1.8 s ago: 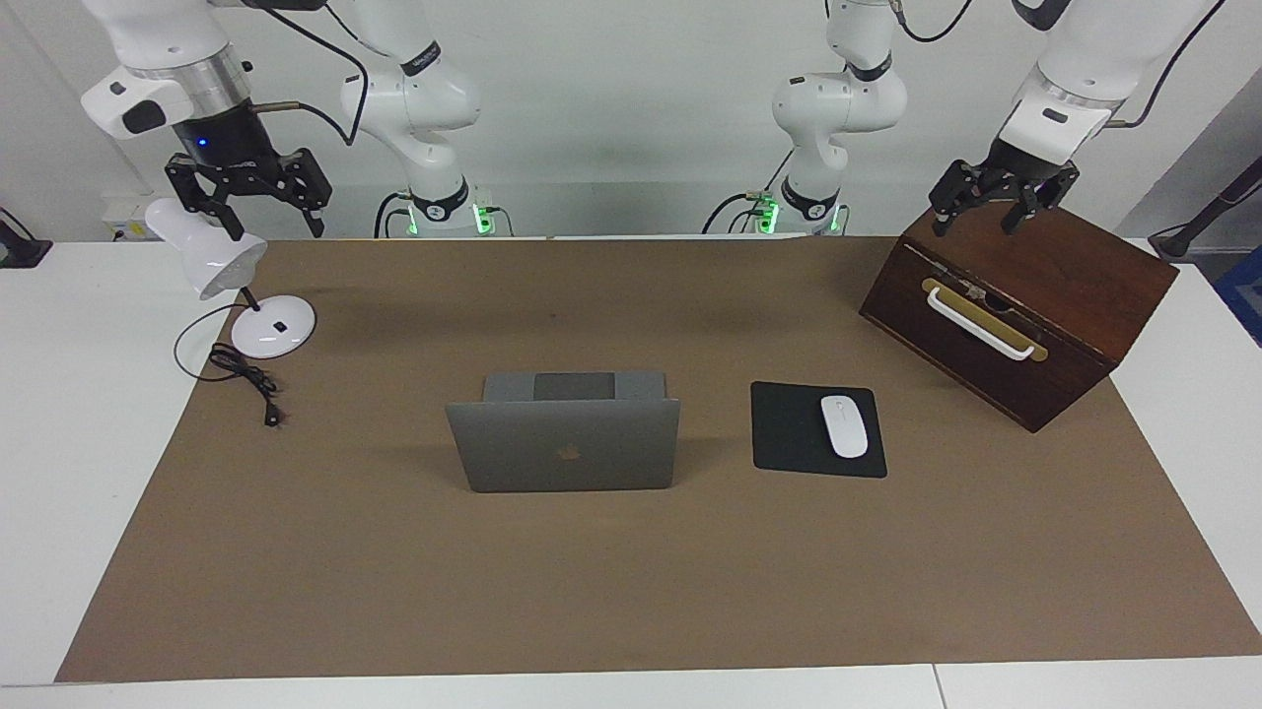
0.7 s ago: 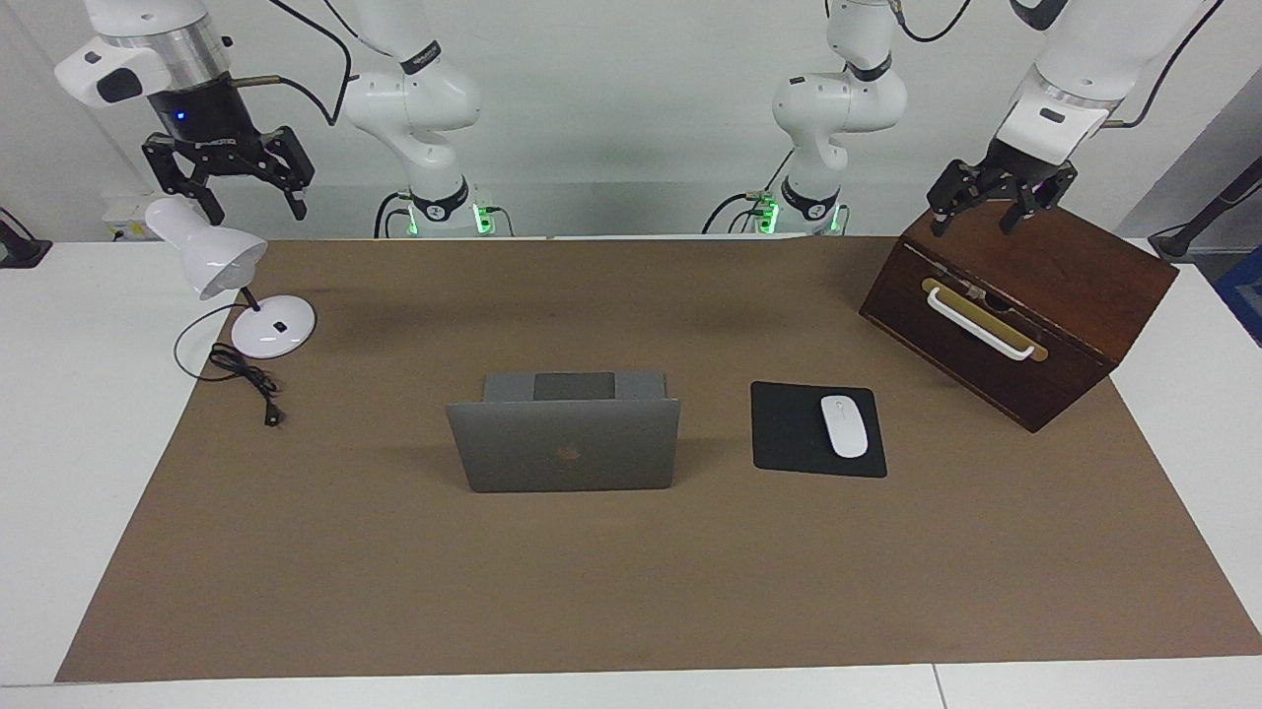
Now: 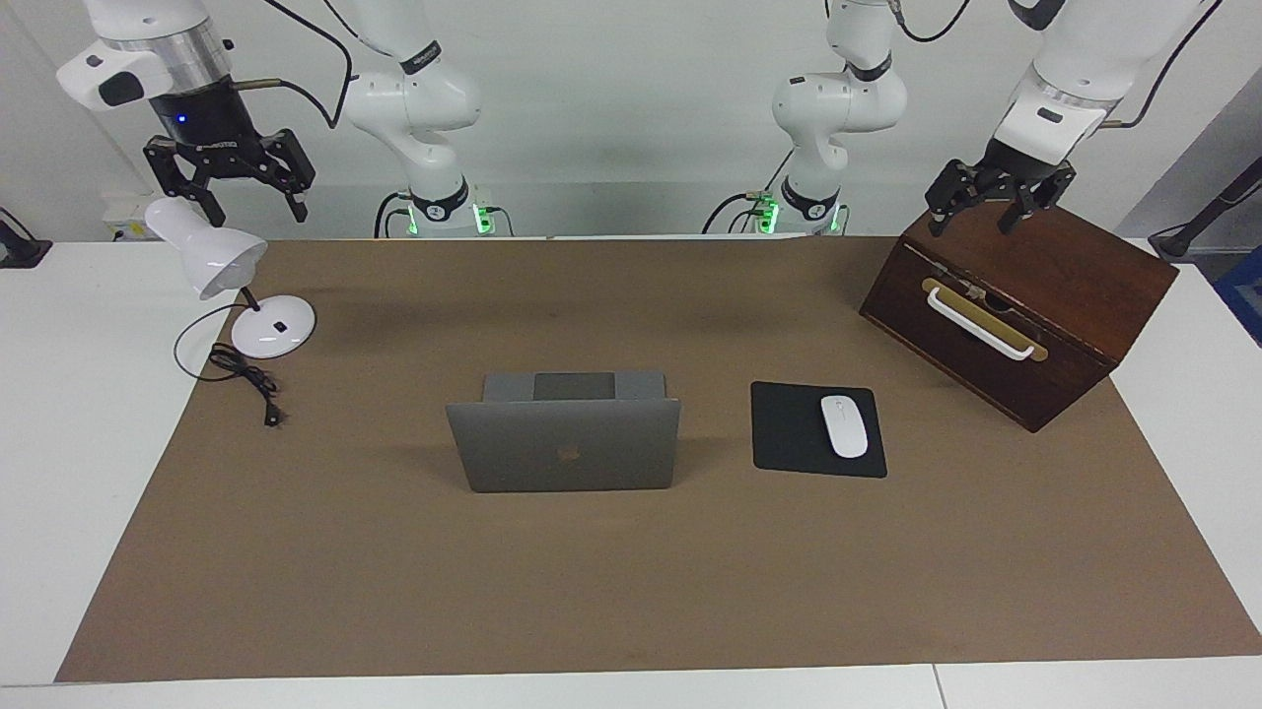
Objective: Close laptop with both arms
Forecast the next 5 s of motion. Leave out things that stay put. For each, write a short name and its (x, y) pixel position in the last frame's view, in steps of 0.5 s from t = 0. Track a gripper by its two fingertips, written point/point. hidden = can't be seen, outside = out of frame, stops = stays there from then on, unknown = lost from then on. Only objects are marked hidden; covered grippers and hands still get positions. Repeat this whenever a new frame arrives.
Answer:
robot's left gripper: (939, 230)/(1003, 227) (937, 230)/(1001, 227) (937, 230)/(1001, 227) (947, 236)/(979, 234) (956, 242)/(957, 242) (935, 271)/(936, 271) (859, 298)/(859, 298) (762, 316)/(763, 316) (688, 333)/(688, 333) (660, 360)/(660, 360) (653, 381)/(654, 381)
robot's right gripper: (223, 223)/(300, 219) (225, 224)/(302, 220) (221, 224)/(298, 219) (221, 224)/(298, 219) (243, 230)/(281, 228) (256, 234)/(257, 234) (266, 258)/(267, 258) (326, 325)/(326, 325) (449, 349)/(450, 349) (506, 384)/(507, 384) (536, 412)/(536, 412)

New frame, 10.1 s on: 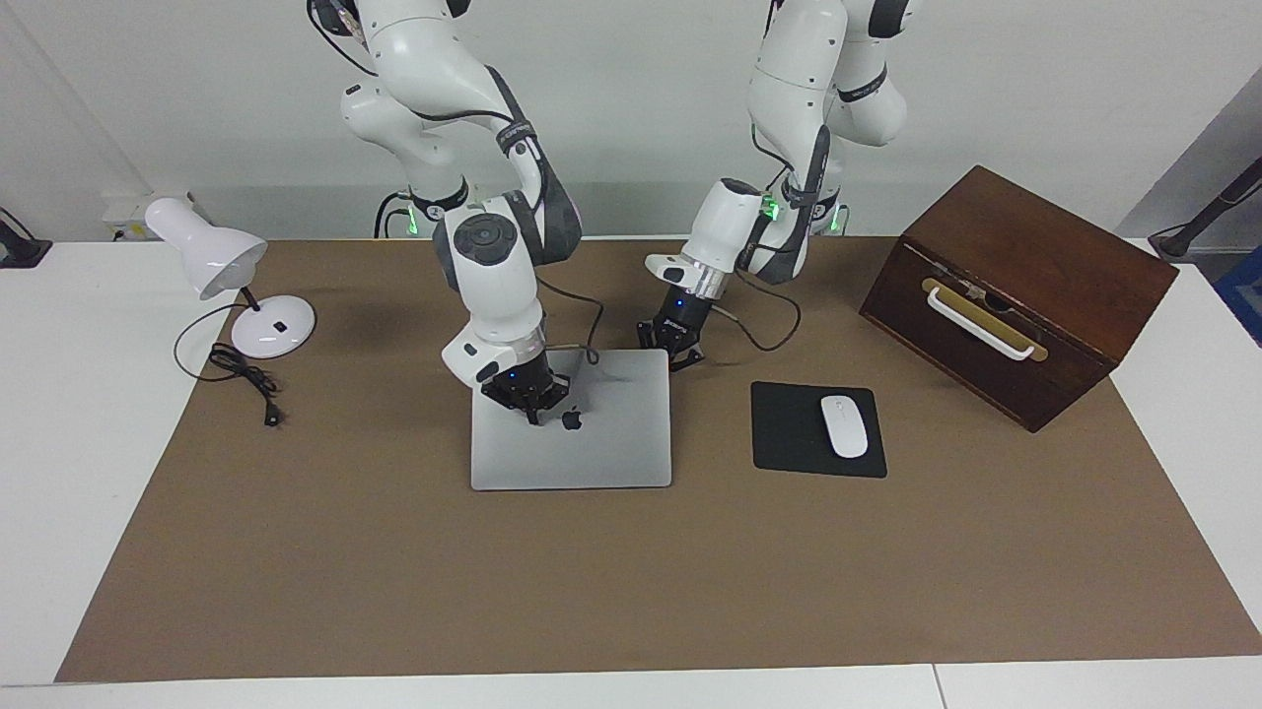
robot's left gripper: (650, 388)/(651, 388) (650, 388)/(651, 388) (650, 388)/(651, 388) (650, 388)/(651, 388) (650, 388)/(651, 388) (650, 388)/(651, 388) (650, 388)/(651, 388) (648, 384)/(649, 385) (652, 372)/(652, 373) (659, 346)/(659, 346) (674, 322)/(675, 322)
robot's right gripper: (534, 421)/(535, 421) (536, 426)/(536, 426) (537, 432)/(537, 432) (529, 416)/(529, 416) (492, 388)/(492, 388) (399, 334)/(400, 334) (317, 265)/(318, 265) (276, 260)/(310, 260) (244, 256)/(317, 255) (238, 261)/(312, 260) (220, 267)/(294, 268)

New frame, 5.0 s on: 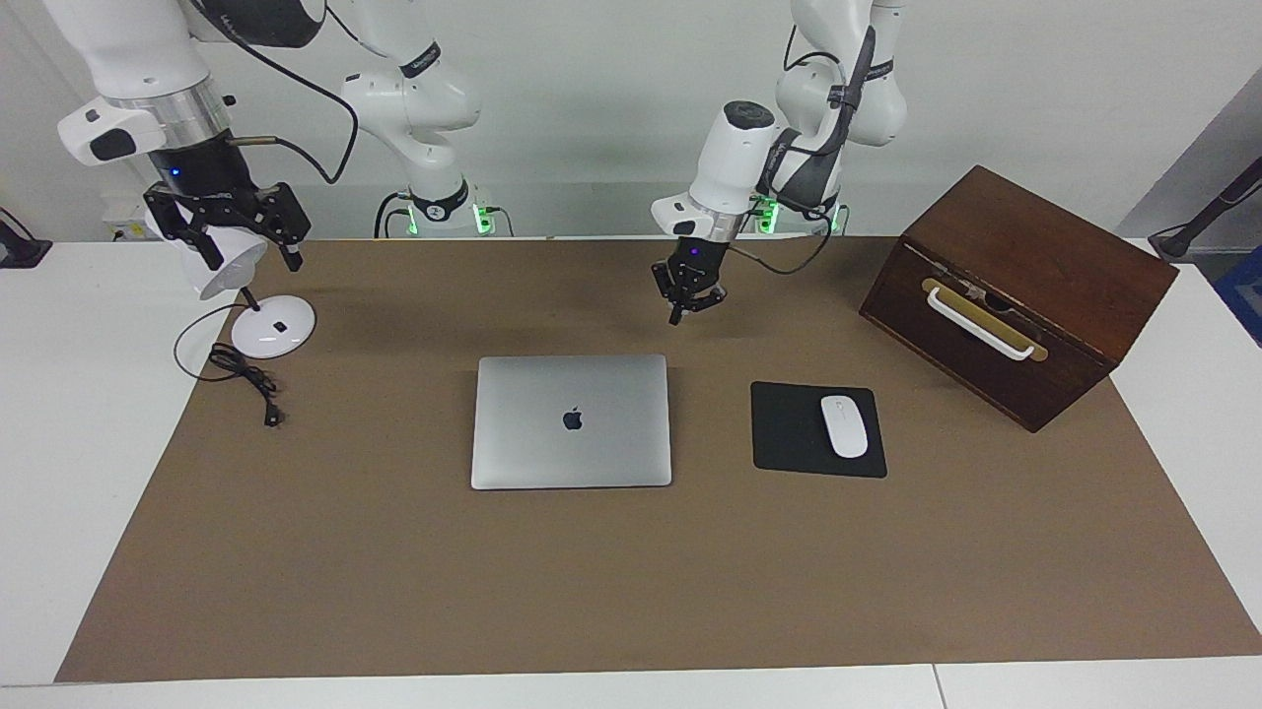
robot's left gripper: (673, 324)/(674, 324) (711, 293)/(712, 293) (786, 281)/(787, 281) (879, 279)/(895, 281) (922, 281)/(984, 280) (946, 290)/(1008, 286) (949, 300)/(1011, 295) (946, 296)/(1008, 292) (954, 285)/(1017, 280) stops
robot's right gripper: (221, 267)/(294, 268) (218, 268)/(292, 270) (216, 268)/(288, 271) (221, 261)/(291, 263) (222, 235)/(292, 237) stops

